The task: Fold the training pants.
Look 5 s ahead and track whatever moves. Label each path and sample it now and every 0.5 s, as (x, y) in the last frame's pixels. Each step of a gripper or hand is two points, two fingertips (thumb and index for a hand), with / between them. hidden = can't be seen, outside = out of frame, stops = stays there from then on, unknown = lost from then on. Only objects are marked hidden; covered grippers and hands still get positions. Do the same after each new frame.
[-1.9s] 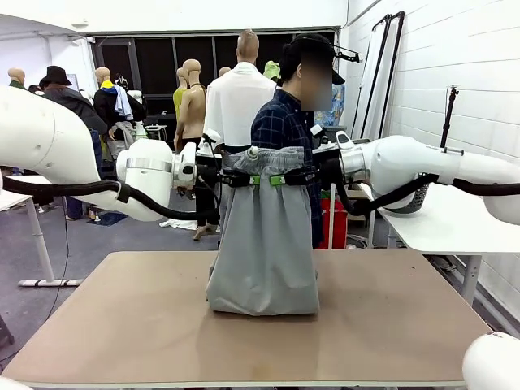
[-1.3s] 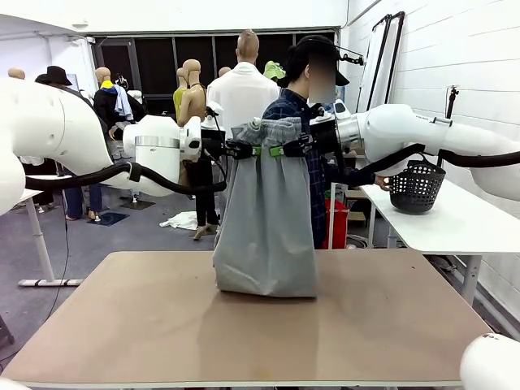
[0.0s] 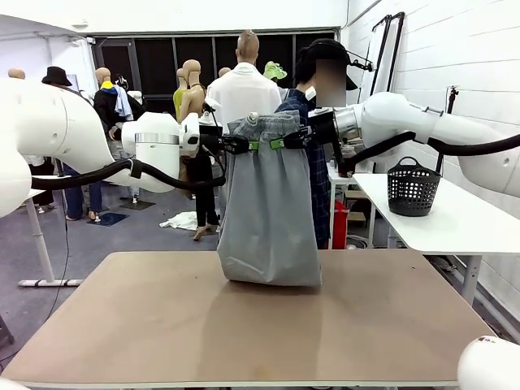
gray training pants: (270, 202) (262, 190) (261, 205) (258, 218) (256, 232) (255, 242) (255, 242) (254, 256) (253, 269) (253, 275) (254, 277)
human hand: outside outside outside outside (331, 255)/(327, 265) (343, 229)/(340, 236) outside outside outside outside outside
robot's left gripper: (260, 143)/(260, 143) (260, 135)/(259, 134) (256, 153)/(255, 152) (253, 165)/(252, 164) (249, 192)/(248, 192) (246, 207)/(245, 207) (247, 208)/(247, 208) (245, 219)/(245, 220) (240, 244)/(239, 245) (239, 251)/(238, 252) (242, 254)/(241, 255)
robot's right gripper: (272, 142)/(271, 143) (270, 138)/(270, 139) (275, 161)/(275, 161) (274, 173)/(273, 174) (273, 200)/(272, 200) (273, 211)/(272, 211) (272, 212)/(272, 211) (272, 223)/(271, 222) (267, 247)/(266, 246) (266, 251)/(265, 250) (268, 255)/(267, 253)

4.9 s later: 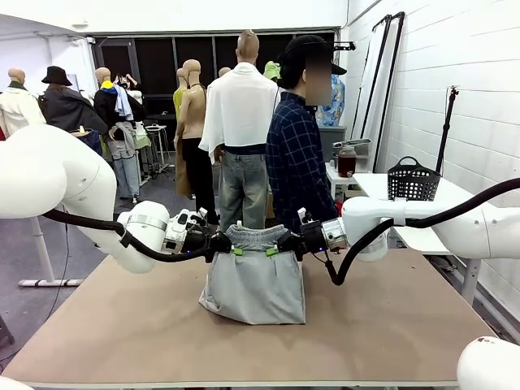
robot's left gripper: (241, 254)/(240, 255) (243, 254)/(242, 255) (244, 258)/(244, 259) (244, 264)/(243, 265) (243, 265)/(242, 267) (245, 264)/(244, 265) (245, 264)/(244, 266) (245, 267)/(244, 268) (245, 270)/(244, 271) (240, 269)/(239, 272) (230, 260)/(223, 273)
robot's right gripper: (268, 255)/(267, 253) (267, 255)/(266, 253) (268, 260)/(267, 258) (267, 262)/(267, 260) (267, 263)/(266, 261) (269, 263)/(268, 261) (268, 263)/(268, 261) (269, 265)/(268, 263) (268, 269)/(268, 266) (273, 268)/(271, 262) (290, 270)/(283, 252)

